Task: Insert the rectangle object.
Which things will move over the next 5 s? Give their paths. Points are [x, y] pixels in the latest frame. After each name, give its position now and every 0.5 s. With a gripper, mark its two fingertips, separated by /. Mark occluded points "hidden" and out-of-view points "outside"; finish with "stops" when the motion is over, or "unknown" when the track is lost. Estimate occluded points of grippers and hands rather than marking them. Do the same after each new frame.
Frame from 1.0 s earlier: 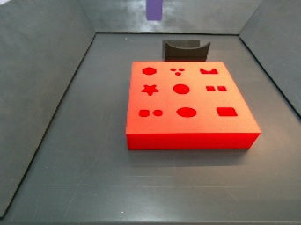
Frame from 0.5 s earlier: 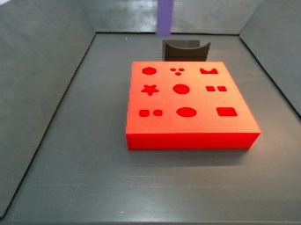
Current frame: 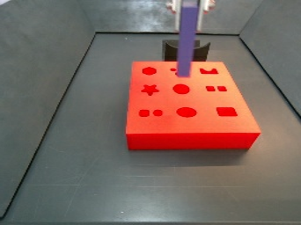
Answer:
purple rectangular block: [187, 39] [193, 44] [200, 48] [206, 53] [205, 62] [213, 70] [226, 74] [231, 75] [237, 77] [242, 83] [237, 85]
gripper: [200, 28]/[174, 29] [219, 34]/[192, 35] [217, 36]/[191, 34] [220, 46]/[196, 41] [218, 58]/[199, 50] [222, 69]/[207, 59] [235, 77]/[221, 66] [238, 74]/[230, 61] [243, 77]/[235, 65] [250, 84]/[242, 71] [243, 85]/[236, 73]

